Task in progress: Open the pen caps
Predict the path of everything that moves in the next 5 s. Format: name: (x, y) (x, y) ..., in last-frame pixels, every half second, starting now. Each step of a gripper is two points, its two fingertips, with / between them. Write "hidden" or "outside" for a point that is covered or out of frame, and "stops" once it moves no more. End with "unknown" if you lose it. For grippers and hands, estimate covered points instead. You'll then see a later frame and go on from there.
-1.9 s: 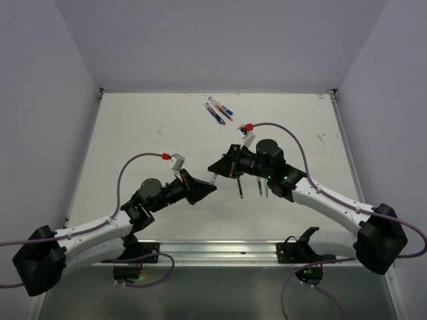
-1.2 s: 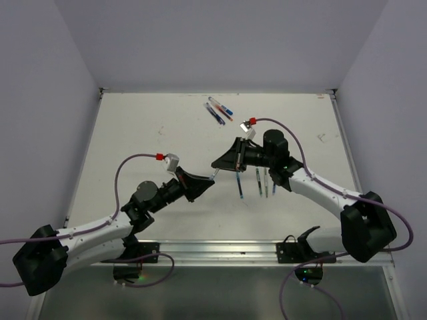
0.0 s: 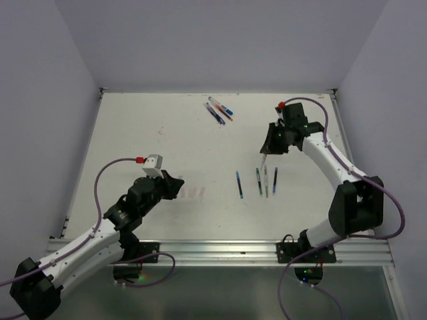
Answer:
white pen: (266, 154) (284, 182) stops
translucent bluish pen cap: (179, 180) (168, 183) (169, 191) (174, 193) stops
robot's left gripper: (182, 180)/(182, 180) (169, 183)/(170, 183) (170, 191)/(171, 191) (172, 190)/(173, 190) (173, 192)/(177, 191) (167, 186)/(177, 184) (189, 143)/(205, 138) (206, 119)/(219, 113) (200, 131)/(212, 126) (179, 124)/(191, 116) (179, 137)/(190, 129)
robot's right gripper: (262, 152)/(264, 152) (282, 180)/(285, 181) (281, 179)/(284, 180) (279, 180)/(283, 180) (276, 179)/(284, 180) (274, 175)/(286, 177) (274, 160)/(288, 163) (265, 160)/(279, 162) (254, 156)/(267, 157) (222, 126)/(233, 125) (212, 121)/(220, 118)

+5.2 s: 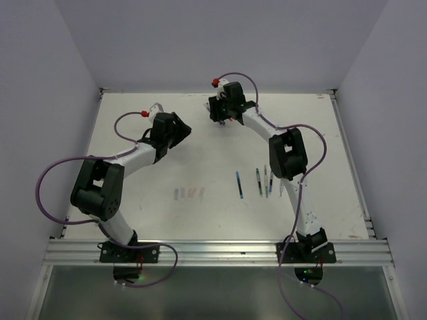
dark purple pen: (213, 114) (213, 114) (213, 114) (213, 114) (213, 115) (212, 116) (211, 119) (211, 118) (211, 123) (208, 134) (203, 151)
clear pen cap: (206, 107) (206, 107) (206, 107) (206, 107) (206, 107) (205, 109) (205, 111) (206, 110) (205, 115) (202, 126) (196, 143)
robot's left gripper: (179, 137)/(190, 128) (178, 138)/(189, 129) (179, 139)/(189, 130) (179, 139)/(189, 130) (179, 140)/(189, 132) (180, 140)/(190, 132) (181, 141)/(190, 132) (181, 142)/(191, 133) (180, 142)/(190, 134) (178, 146)/(187, 138) (184, 147)/(191, 139)
robot's right gripper: (211, 117)/(219, 114) (210, 121)/(218, 118) (211, 120)/(218, 117) (211, 121)/(218, 118) (211, 121)/(217, 118) (211, 123)/(217, 121) (213, 130)/(219, 127) (214, 130)/(219, 128) (215, 126)/(216, 125) (216, 142)/(218, 142) (210, 159)/(211, 158)

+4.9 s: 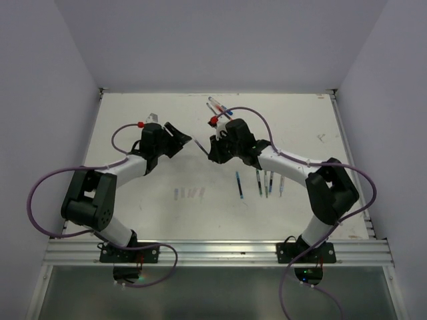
dark purple pen: (203, 149) (202, 156) (201, 158) (200, 161) (199, 161) (201, 175) (209, 192) (221, 188) (229, 184) stops
clear pen cap: (196, 141) (195, 149) (195, 151) (194, 153) (193, 153) (189, 145) (183, 133) hidden (169, 192) (174, 194) (174, 195)
robot's left gripper: (182, 146)/(190, 138) (189, 150)/(195, 142) (194, 148)/(197, 142) (196, 145)/(196, 144) (196, 145)/(196, 144) (193, 148)/(194, 148) (179, 130)/(180, 129) (164, 170)/(165, 169) (168, 188)/(170, 188) (172, 193)/(176, 190) (168, 195)/(175, 190)
robot's right gripper: (210, 157)/(211, 156) (209, 164)/(210, 163) (206, 165)/(207, 164) (203, 166)/(208, 163) (196, 161)/(201, 158) (194, 167)/(195, 166) (208, 190)/(210, 189) (224, 186)/(226, 186) (229, 183)/(230, 182) (226, 182)/(231, 181) (224, 180)/(235, 177)

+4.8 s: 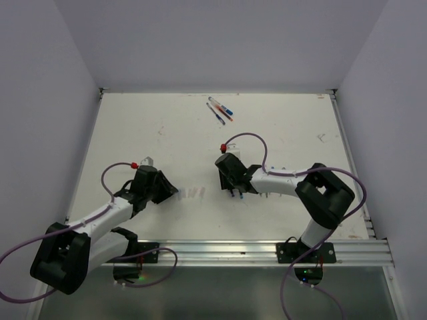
clear pen with blue grip: (216, 114) (216, 114) (216, 114) (216, 114) (215, 114) (215, 115) (208, 126) (199, 141) (189, 156) (188, 157) (187, 164)
clear and blue pen cap: (222, 121) hidden (222, 121) (222, 121) (221, 121) (220, 122) (213, 133) (204, 150) (195, 166) (195, 169) hidden
robot's left gripper: (170, 194)/(176, 190) (165, 173)/(175, 168) (167, 160)/(178, 154) (171, 156)/(181, 151) (172, 155)/(182, 150) (175, 156)/(184, 151) (177, 152)/(186, 147) (183, 152)/(191, 145) (190, 149)/(190, 149) (188, 149)/(189, 149) (188, 156)/(188, 156)
robot's right gripper: (224, 182)/(233, 180) (220, 143)/(232, 140) (217, 120)/(227, 117) (216, 120)/(225, 116) (217, 122)/(224, 119) (219, 122)/(221, 121) (217, 139)/(219, 138) (197, 163)/(199, 161) (196, 170)/(198, 168) (197, 172)/(200, 170) (196, 181)/(197, 181)

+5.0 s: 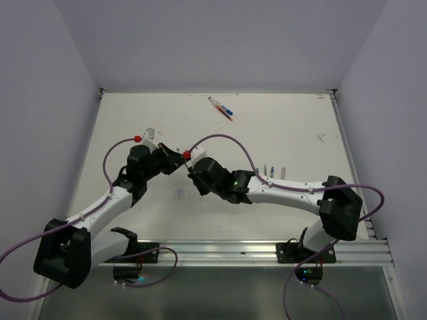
clear pen with blue grip: (187, 165) (179, 158) (175, 150) (172, 151) (173, 153) (175, 157) (177, 159) (202, 172) (215, 179) (224, 183) (231, 183)
robot's left gripper: (188, 157)/(188, 156) (178, 148)/(178, 148) (175, 141)/(175, 141) (173, 142)/(173, 142) (175, 144)/(175, 144) (177, 149)/(178, 149) (179, 151)/(180, 151) (205, 164)/(205, 164) (224, 175)/(224, 175) (226, 177)/(227, 177) (227, 177)/(229, 176)
robot's right gripper: (196, 182)/(197, 181) (205, 191)/(206, 190) (213, 191)/(214, 190) (208, 195)/(209, 195) (201, 194)/(203, 193) (197, 193)/(203, 191) (200, 188)/(212, 183) (240, 149)/(253, 150) (237, 128)/(249, 128) (219, 112)/(230, 109) (224, 114)/(234, 111)

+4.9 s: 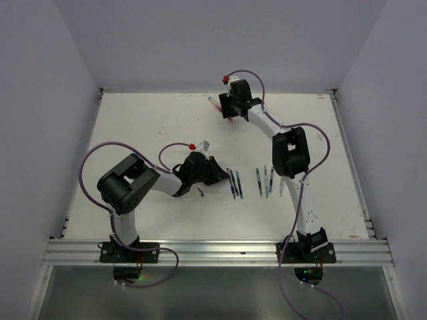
red-orange pen: (223, 112) (223, 113) (222, 113) (221, 121) (219, 132) (215, 146) (205, 160) (202, 166) (201, 167) (199, 171) (199, 173)
robot's left gripper: (227, 177)/(229, 176) (226, 176)/(230, 175) (223, 175)/(227, 173) (212, 164)/(216, 162) (196, 151)/(200, 148) (187, 150)/(191, 147) (186, 150)/(192, 146) (186, 152)/(192, 148) (190, 152)/(192, 151) (193, 156)/(194, 155) (194, 155)/(194, 154)
robot's right gripper: (223, 114)/(233, 111) (223, 121)/(232, 118) (224, 121)/(231, 119) (226, 120)/(227, 119) (220, 132)/(221, 132) (218, 157)/(220, 156) (211, 171)/(213, 170) (210, 174)/(211, 173) (208, 177)/(209, 175) (199, 175)/(205, 171) (195, 174)/(196, 173)

